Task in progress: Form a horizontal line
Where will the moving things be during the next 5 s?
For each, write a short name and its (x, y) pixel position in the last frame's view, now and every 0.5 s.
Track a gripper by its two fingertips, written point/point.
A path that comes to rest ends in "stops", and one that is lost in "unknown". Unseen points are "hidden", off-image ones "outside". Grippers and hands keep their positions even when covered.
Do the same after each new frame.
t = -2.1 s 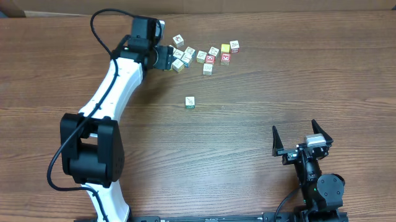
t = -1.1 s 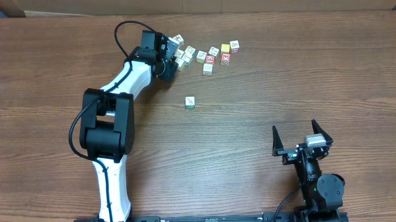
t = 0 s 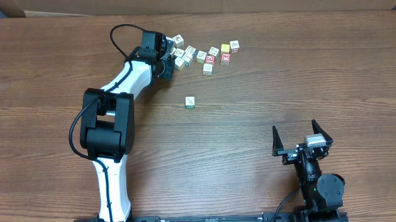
robot's left gripper: (160, 65)/(171, 68) (160, 62)/(170, 65) (160, 65)/(169, 67) (158, 61)/(172, 64) (161, 60)/(169, 62) (159, 68)/(169, 69) (155, 60)/(169, 63) stops

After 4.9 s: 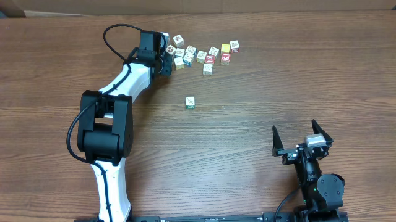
robot's left gripper: (156, 60)/(169, 62) (158, 57)/(167, 58) (158, 60)/(167, 61) (159, 59)/(167, 60) (158, 66)/(167, 67) (154, 60)/(168, 62) (157, 63)/(170, 64) (160, 61)/(168, 61) (159, 62)/(166, 62) (160, 71)/(166, 71) (154, 77)/(160, 76)

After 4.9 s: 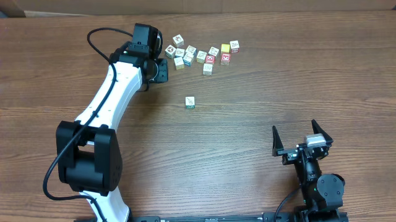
robot's left gripper: (154, 74)/(160, 74) (160, 96)/(166, 95) (161, 102)/(170, 100) (156, 103)/(174, 99) (158, 101)/(172, 99) (151, 104)/(178, 101) (153, 105)/(167, 103) (155, 92)/(166, 90) (157, 100)/(167, 99) stops

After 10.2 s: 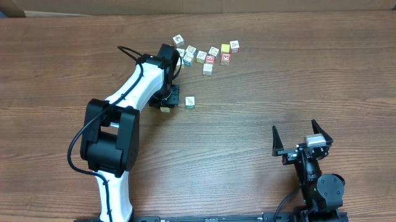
yellow-sided wooden letter block: (165, 107) (165, 107) (165, 107) (164, 108) (170, 86) hidden hidden hidden hidden hidden hidden
robot's left gripper: (161, 105)/(169, 106) (160, 105)/(171, 105) (160, 106)/(170, 106) (162, 107)/(168, 106) (164, 80)/(171, 80) (189, 84)/(196, 83) (200, 91)/(206, 90) (203, 96)/(209, 95) (204, 101)/(209, 100) stops

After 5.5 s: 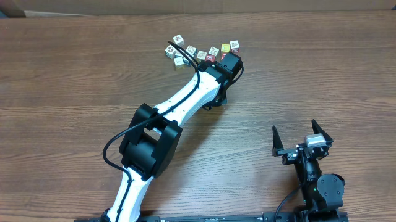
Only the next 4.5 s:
robot's left gripper: (201, 100)/(209, 100) (201, 100)/(210, 100) (205, 88)/(211, 88) (215, 95)/(215, 95) (212, 100)/(216, 100) (216, 97)/(216, 97) (215, 99)/(215, 99) (214, 100)/(214, 100) stops

